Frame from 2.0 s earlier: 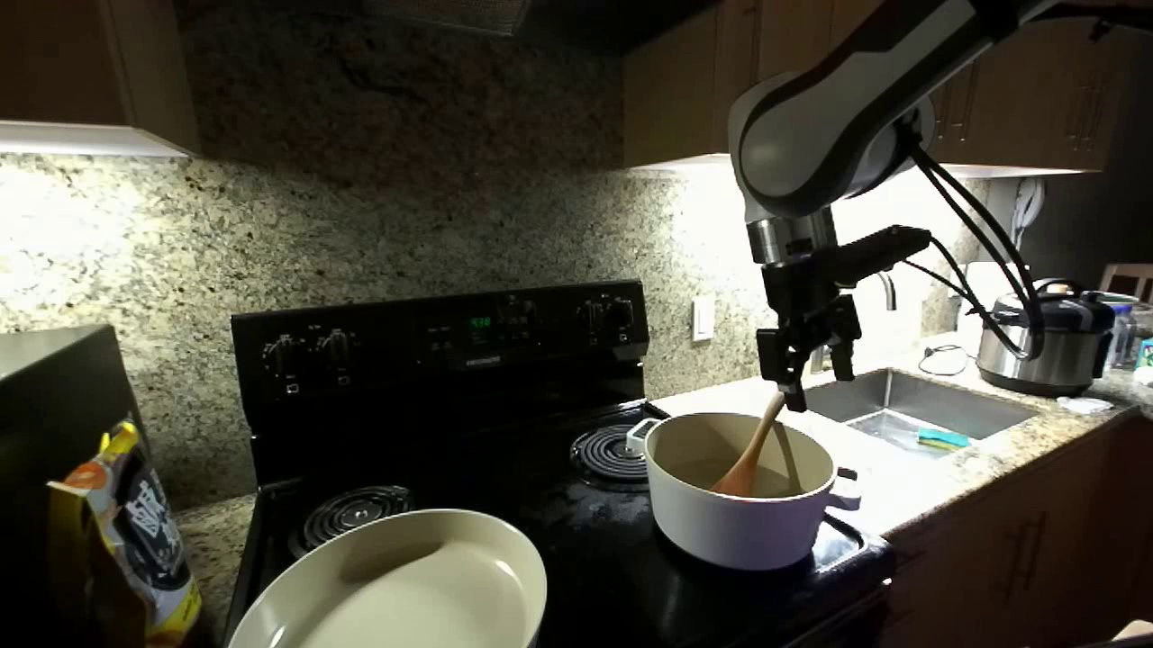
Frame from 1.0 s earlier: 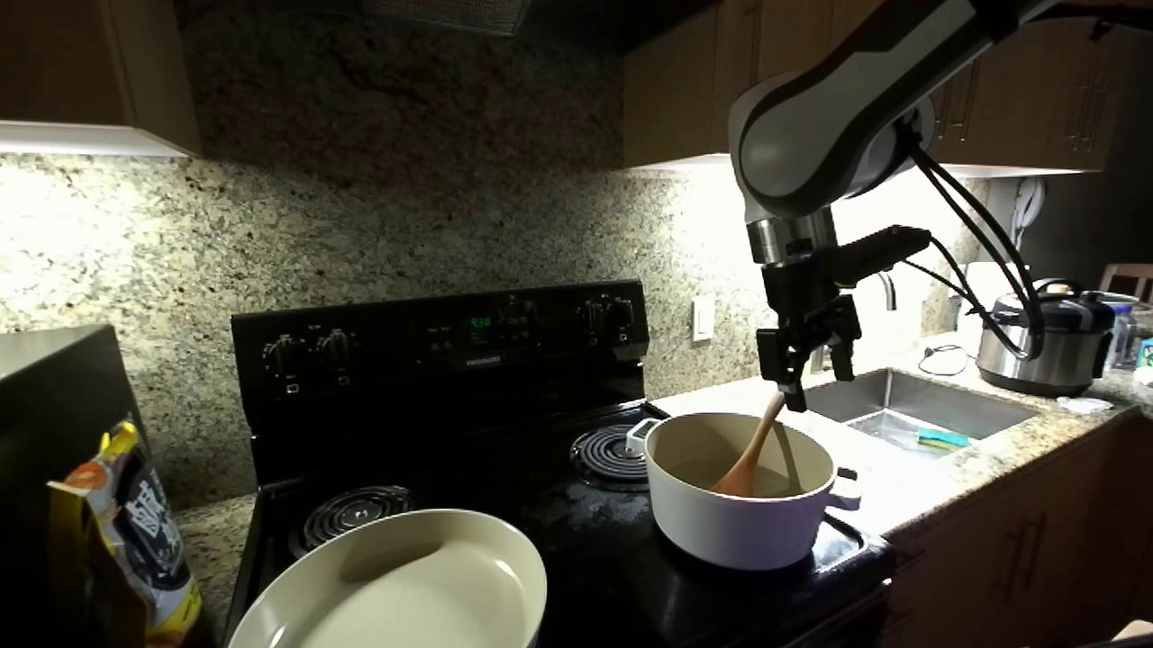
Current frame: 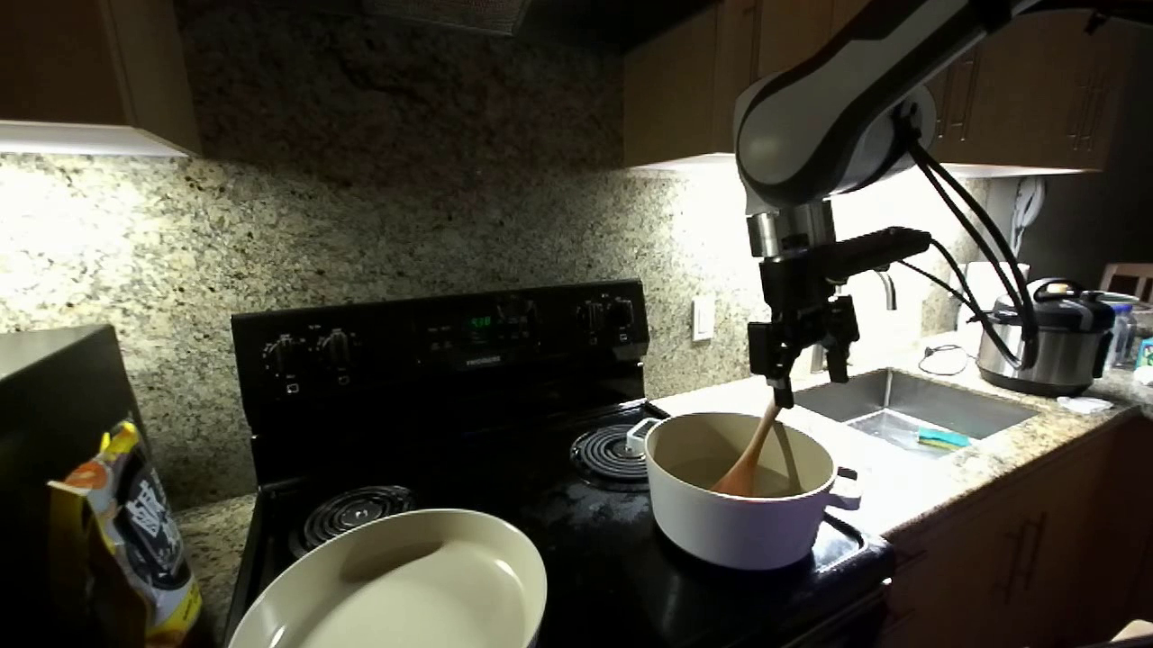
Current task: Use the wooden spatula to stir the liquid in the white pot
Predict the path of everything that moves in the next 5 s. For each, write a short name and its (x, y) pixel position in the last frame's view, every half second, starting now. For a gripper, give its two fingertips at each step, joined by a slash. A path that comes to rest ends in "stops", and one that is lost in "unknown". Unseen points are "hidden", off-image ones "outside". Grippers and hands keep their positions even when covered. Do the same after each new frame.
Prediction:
gripper: (839, 382)/(788, 406) (855, 376)/(790, 375) (837, 357)/(771, 335) (802, 351)/(738, 322) (774, 354)/(718, 325) (817, 375)/(760, 348) (800, 402)/(744, 379) (800, 415)/(749, 390) (786, 412)/(758, 396) (778, 410)/(763, 402) (782, 405)/(767, 396)

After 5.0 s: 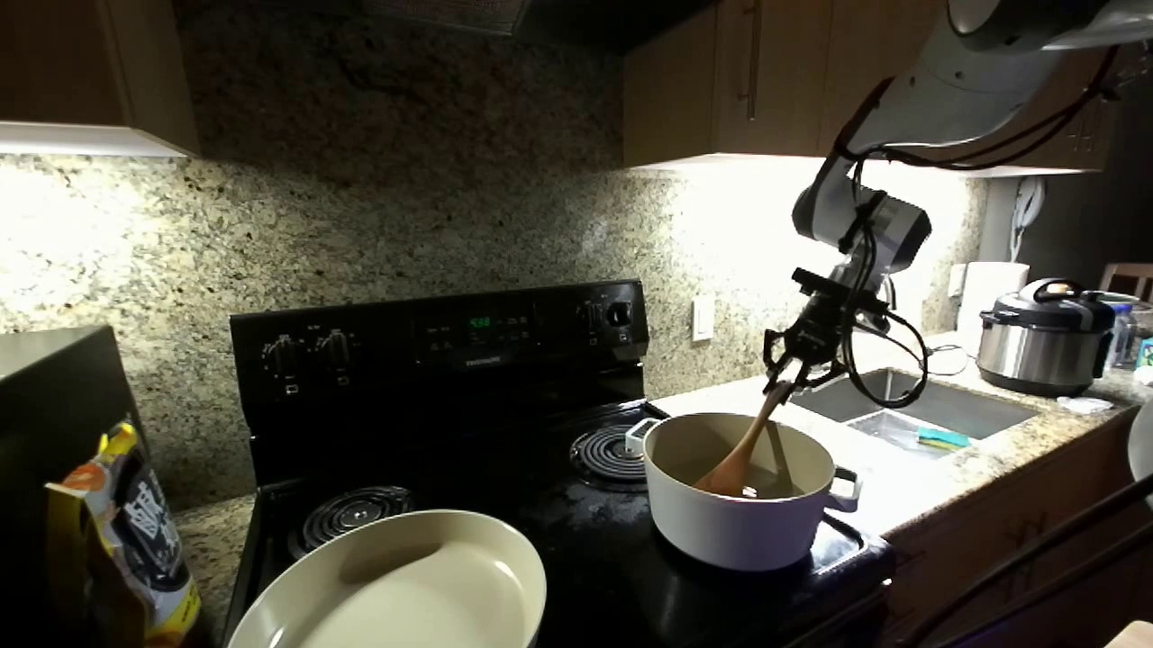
wooden spatula: (740, 455) (752, 442) (741, 428) (719, 427) (726, 427) (740, 434) (738, 437) (731, 435) stops
gripper: (782, 405)/(767, 396) (802, 376)/(787, 368) (776, 355)/(759, 348) (741, 358)/(725, 352) (763, 354)/(748, 347) (788, 358)/(774, 351) (793, 369)/(778, 363) (765, 363)/(750, 357) (788, 347)/(774, 341) (816, 351)/(801, 347) (767, 355)/(751, 351)

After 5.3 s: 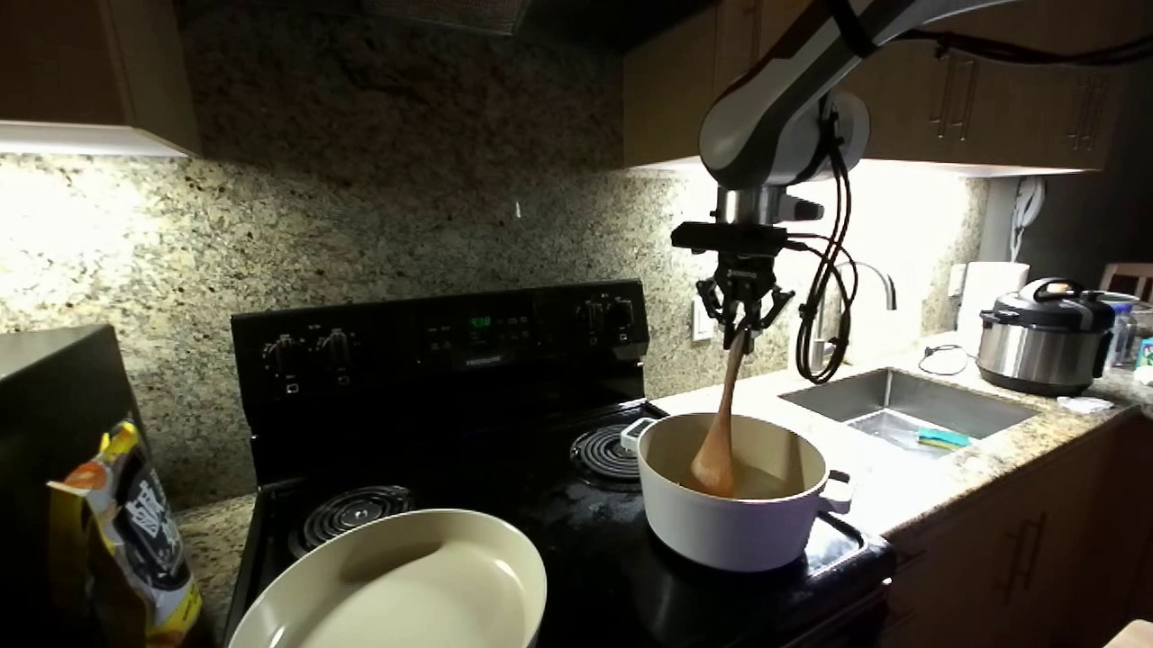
wooden spatula: (721, 432) (725, 427) (739, 437) (732, 444) (740, 440) (748, 436) (747, 446) (727, 443) (746, 436) (758, 441) (717, 439)
gripper: (748, 353)/(732, 349) (755, 344)/(740, 340) (777, 354)/(762, 350) (762, 369)/(745, 365) (756, 348)/(741, 344) (786, 355)/(771, 351) (781, 373)/(765, 370) (753, 366)/(738, 363) (784, 351)/(770, 348) (791, 361)/(776, 358) (740, 363)/(724, 362)

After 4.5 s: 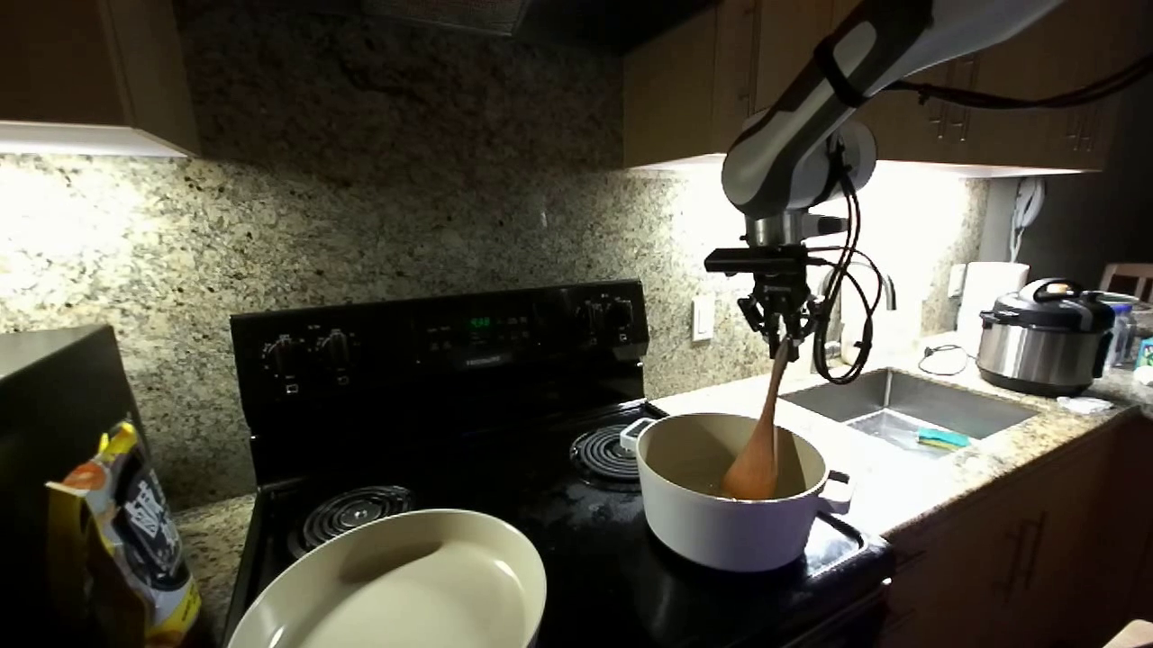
wooden spatula: (760, 441) (720, 439) (726, 424) (736, 427) (726, 429) (706, 423) (728, 413) (731, 417) (721, 424) (717, 434) (716, 434)
gripper: (795, 360)/(779, 357) (742, 364)/(726, 363) (745, 337)/(731, 335) (779, 339)/(765, 337) (750, 355)/(736, 352) (746, 334)/(733, 330) (780, 318)/(768, 312) (778, 319)/(764, 313) (753, 314)/(738, 308) (749, 337)/(734, 331) (741, 330)/(727, 326)

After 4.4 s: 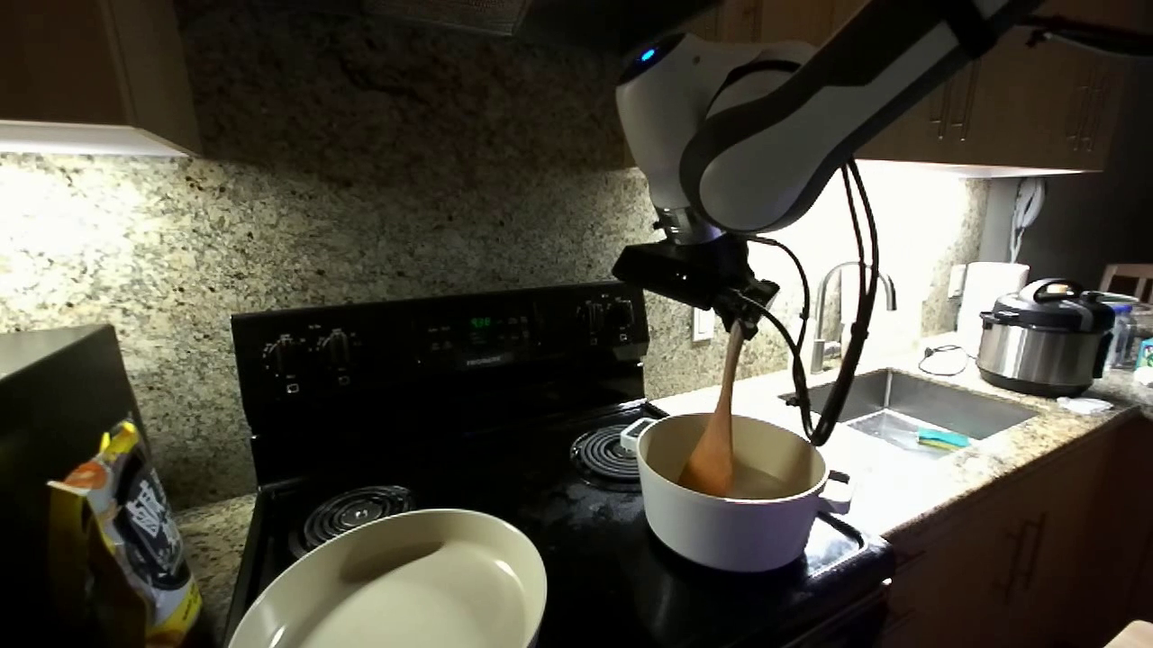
wooden spatula: (717, 434) (716, 434) (716, 434) (708, 434) (691, 431) (714, 426) (733, 431) (723, 436) (701, 434) (704, 434) (716, 438)
gripper: (750, 333)/(735, 327) (741, 334)/(727, 329) (760, 325)/(748, 322) (737, 336)/(723, 333) (715, 334)/(701, 332) (744, 323)/(731, 320) (771, 326)/(759, 324) (744, 335)/(731, 333) (730, 339)/(718, 337) (748, 337)/(737, 334) (770, 349)/(760, 346)

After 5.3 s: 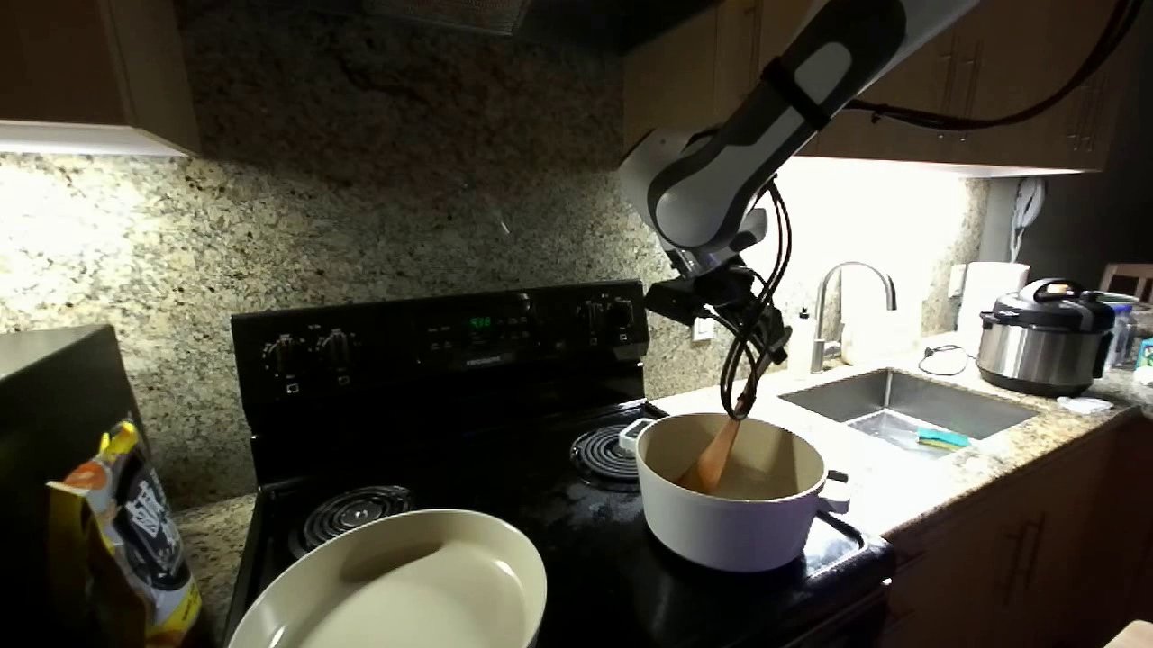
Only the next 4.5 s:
wooden spatula: (724, 443) (714, 441) (722, 444) (731, 448) (716, 450) (697, 446) (707, 451) stops
white pot: (731, 490) (730, 490) (730, 490) (730, 490) (720, 487) (706, 479) stops
gripper: (781, 359)/(771, 355) (767, 363)/(757, 359) (773, 355)/(763, 351) (801, 360)/(791, 356) (782, 382)/(772, 377) (767, 397)/(755, 392) (765, 404)/(741, 392) (770, 394)/(726, 373) (799, 397)/(736, 379) (858, 358)/(779, 347)

